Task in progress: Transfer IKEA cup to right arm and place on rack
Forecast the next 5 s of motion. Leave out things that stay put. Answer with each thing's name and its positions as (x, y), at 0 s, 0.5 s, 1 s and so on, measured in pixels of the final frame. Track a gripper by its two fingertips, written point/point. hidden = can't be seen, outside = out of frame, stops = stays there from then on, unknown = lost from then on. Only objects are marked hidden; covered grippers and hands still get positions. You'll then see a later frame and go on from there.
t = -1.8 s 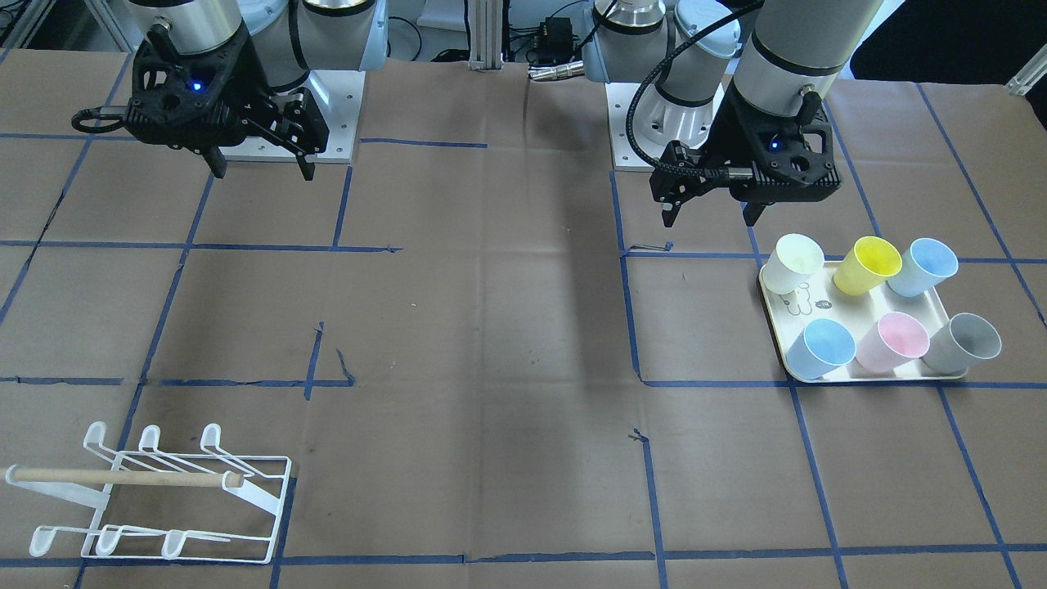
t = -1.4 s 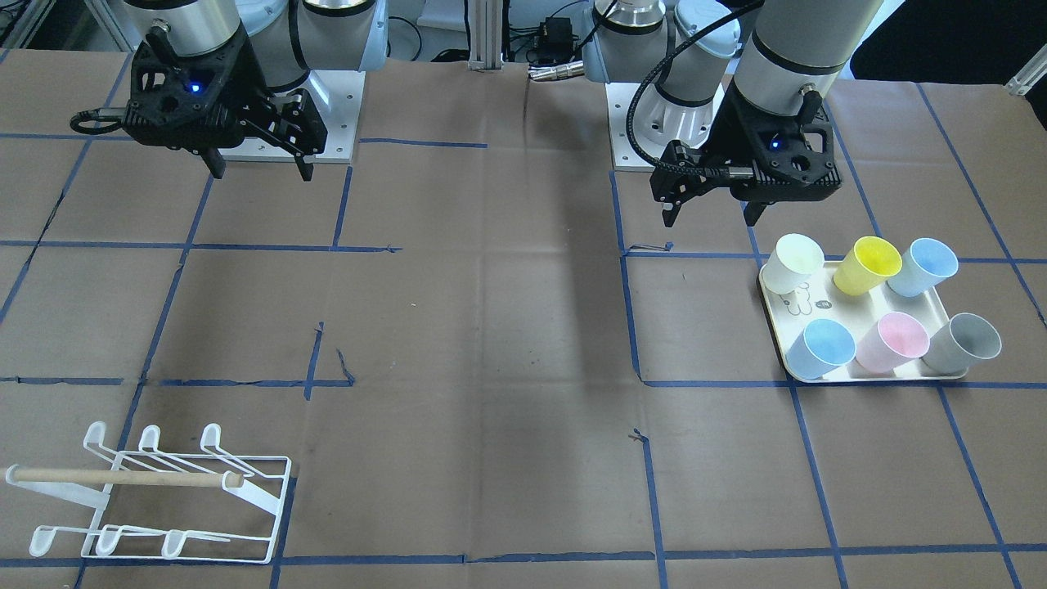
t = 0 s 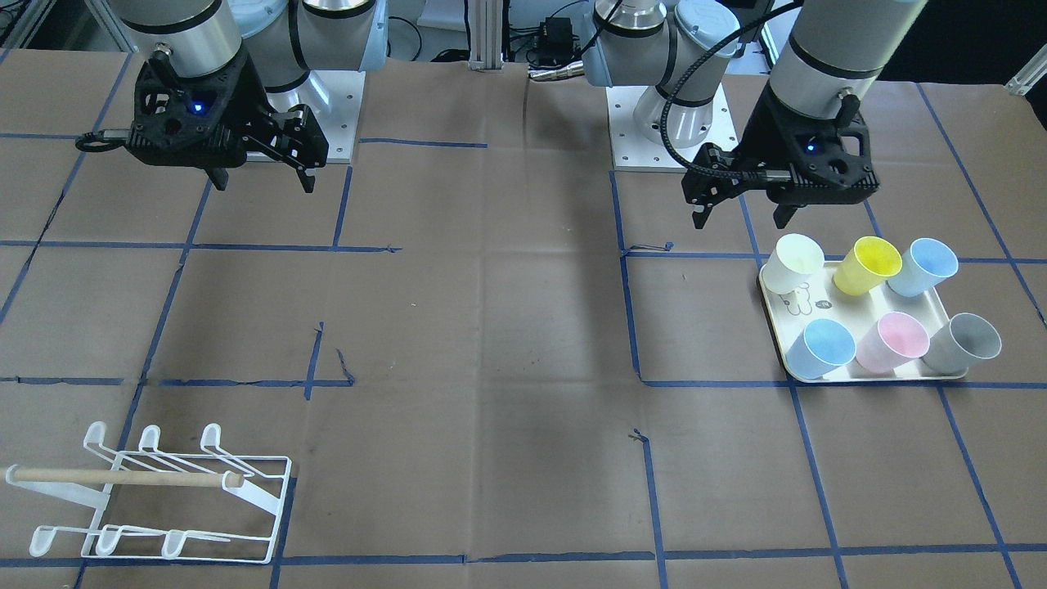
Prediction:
light blue cup: (820, 349) (820, 349) (820, 349) (820, 349) (820, 349) (820, 349) (820, 349) (845, 340) (870, 332) (895, 324) (849, 349)
robot's left gripper: (771, 223)/(698, 224) (841, 234)/(772, 234) (860, 265)/(794, 264) (850, 293)/(789, 290) (845, 331)/(788, 330) (838, 344)/(782, 343) (832, 345)/(785, 345) (816, 348)/(809, 348) (829, 335)/(828, 335) (868, 312)/(866, 312) (832, 340)/(830, 339)
robot's right gripper: (308, 187)/(229, 185) (309, 187)/(230, 186) (315, 202)/(235, 204) (379, 235)/(306, 255) (431, 247)/(367, 283) (428, 275)/(381, 302) (418, 250)/(398, 276) (426, 217)/(411, 251) (424, 208)/(414, 244) stops

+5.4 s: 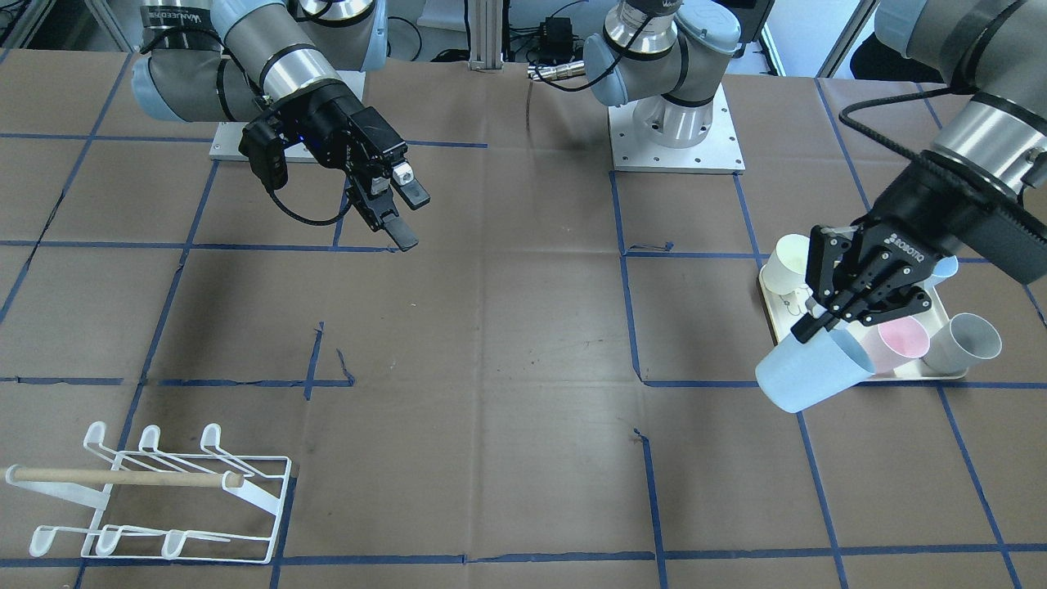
light blue cup: (811, 370) (700, 348) (625, 323) (587, 295) (549, 267) (540, 260) stops
robot's left gripper: (771, 334)/(769, 332) (664, 312)/(662, 310) (586, 277)/(585, 275) (544, 244)/(543, 243) (536, 231)/(535, 229) (532, 228)/(531, 226) stops
robot's right gripper: (419, 206)/(411, 244) (419, 205)/(411, 243) (418, 211)/(424, 238) (430, 225)/(438, 243) (450, 247)/(454, 256) (475, 251)/(476, 255) (514, 269)/(509, 268) (527, 274)/(521, 272) (530, 275)/(524, 273) stops

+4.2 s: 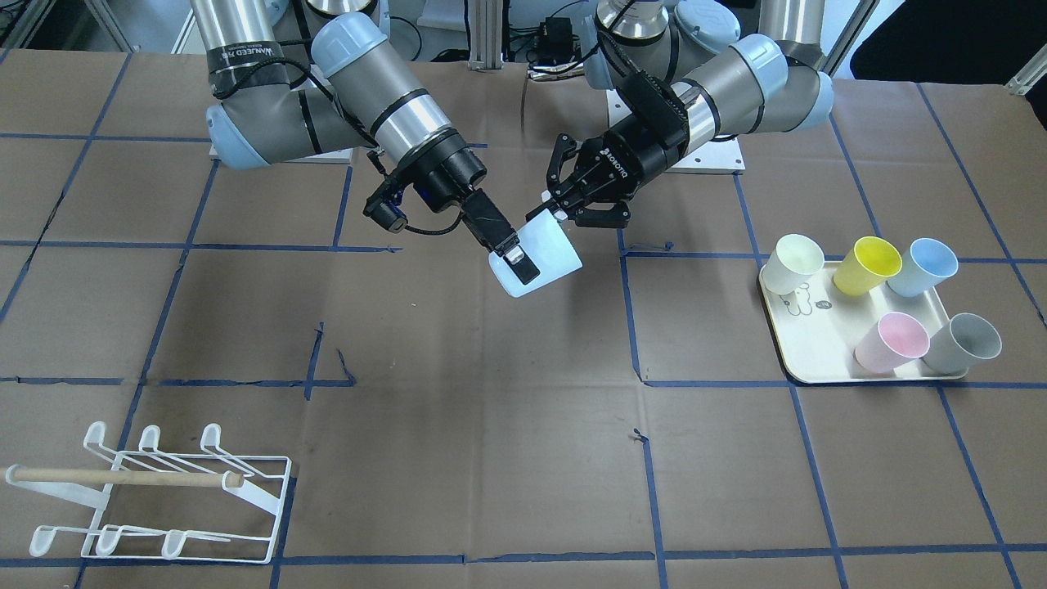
light blue cup: (537, 257) (537, 254) (538, 251) (538, 249) (496, 278) (416, 331) (299, 406) (182, 482) (114, 538) (135, 545) (164, 548)
robot's left gripper: (529, 226)/(528, 224) (530, 224)/(528, 223) (536, 229)/(528, 219) (582, 253)/(535, 197) (669, 280)/(609, 227) (771, 334)/(697, 299) (785, 313)/(705, 301) (752, 223)/(681, 226) (739, 200)/(672, 208) (754, 197)/(684, 202) (787, 191)/(722, 191)
robot's right gripper: (530, 275)/(524, 273) (535, 277)/(529, 275) (536, 274)/(530, 273) (535, 274)/(530, 273) (515, 292)/(512, 290) (419, 343)/(412, 348) (301, 424)/(273, 433) (195, 500)/(135, 508) (135, 559)/(63, 563) (131, 573)/(59, 575) (171, 564)/(104, 566)

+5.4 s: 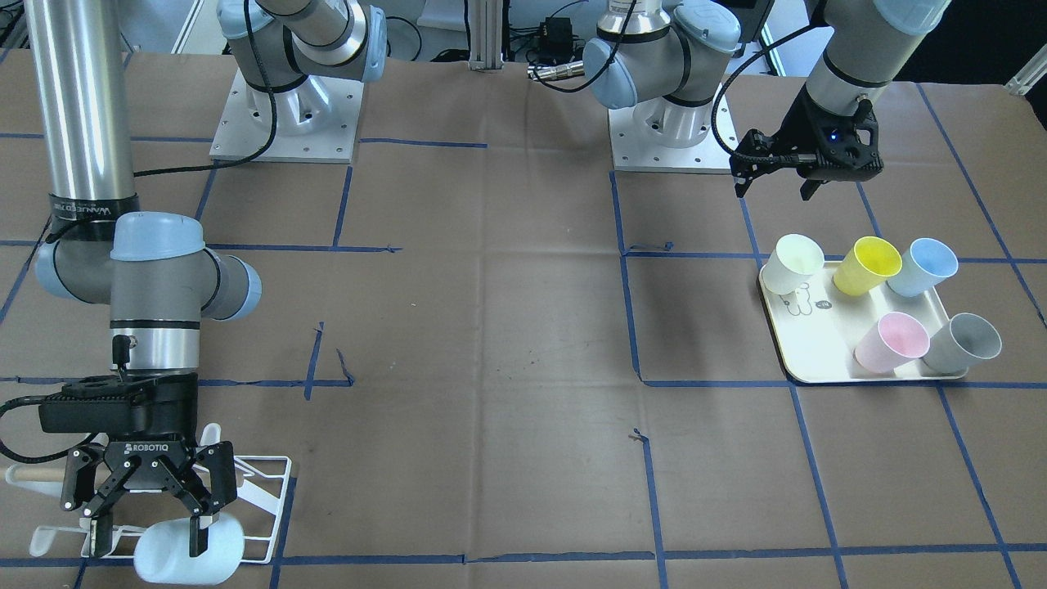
white cup: (792, 263) (792, 263) (792, 263) (792, 263) (798, 264) (807, 264) (815, 265) (831, 295) (849, 338) (867, 381) (696, 366)
robot's left gripper: (800, 196)/(740, 194) (817, 209)/(760, 205) (821, 234)/(765, 230) (810, 254)/(758, 251) (801, 259)/(756, 256) (782, 260)/(772, 260) (797, 256)/(796, 256) (868, 238)/(866, 238) (930, 282)/(928, 281) (841, 342)/(839, 340) (652, 354)/(651, 352)
robot's right gripper: (191, 556)/(109, 558) (190, 549)/(98, 552) (200, 516)/(100, 523) (292, 405)/(201, 419) (373, 318)/(319, 336) (433, 284)/(405, 305) (423, 254)/(415, 285) (415, 238)/(412, 274) (414, 236)/(410, 272) (415, 240)/(411, 275) (418, 256)/(417, 282)

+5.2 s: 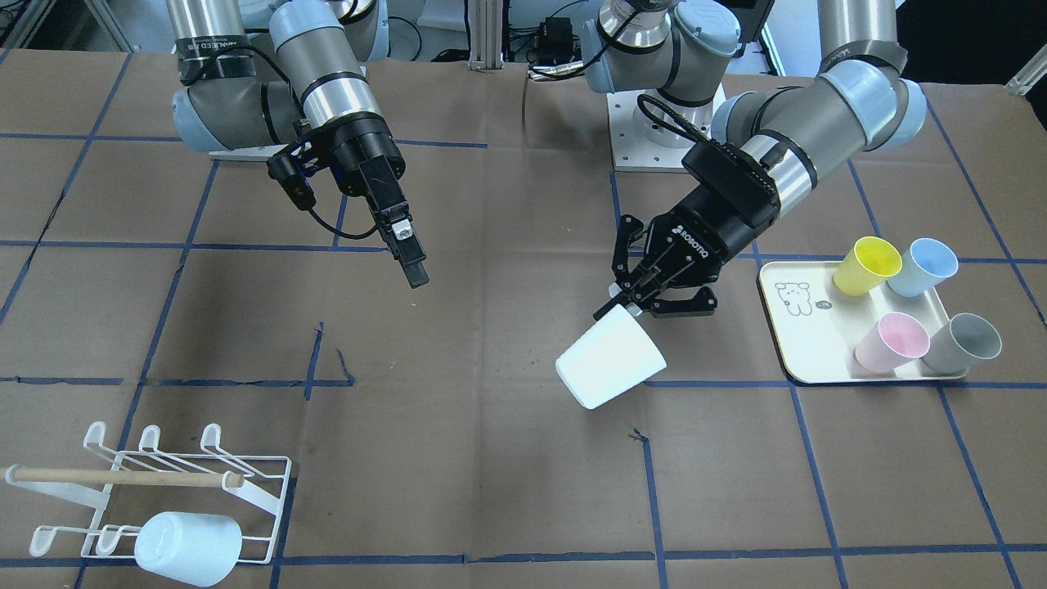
white cup: (610, 358) (575, 334) (553, 326) (540, 321) (538, 320) (538, 319) (538, 319) (538, 318) (538, 317) (540, 313) (521, 321)
robot's left gripper: (602, 327)/(600, 325) (560, 294)/(559, 293) (548, 293)/(547, 292) (535, 290)/(534, 288) (534, 289)/(533, 288) (534, 288)/(533, 287) (534, 288)/(533, 286) (534, 287)/(533, 286) (534, 287)/(533, 285) (537, 291)/(532, 283) (572, 310)/(531, 249)
robot's right gripper: (415, 262)/(420, 283) (421, 282)/(427, 291) (449, 292)/(450, 293) (474, 303)/(475, 299) (496, 319)/(494, 313) (512, 323)/(509, 316) (522, 333)/(517, 323) (528, 336)/(522, 326) stops

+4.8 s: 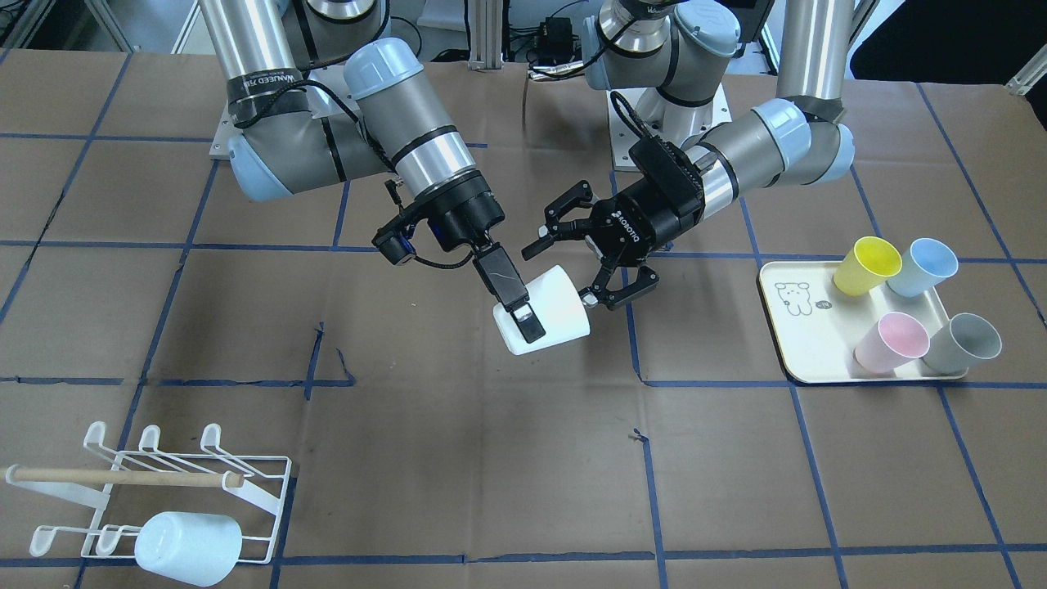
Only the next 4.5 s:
white cup: (542, 311) (491, 337) (441, 363) (362, 402) (215, 469) (68, 537) (16, 560) (27, 552) (52, 545) (77, 538)
robot's left gripper: (553, 304)/(526, 264) (625, 318)/(574, 256) (734, 344)/(670, 285) (803, 415)/(723, 374) (806, 410)/(721, 391) (781, 286)/(707, 284) (774, 207)/(703, 209) (765, 210)/(694, 213) (759, 218)/(685, 221) (759, 220)/(685, 223)
robot's right gripper: (535, 336)/(530, 329) (533, 338)/(528, 331) (464, 376)/(458, 371) (330, 430)/(303, 433) (175, 492)/(118, 498) (22, 575)/outside outside (28, 578)/outside (62, 557)/outside (52, 550)/outside

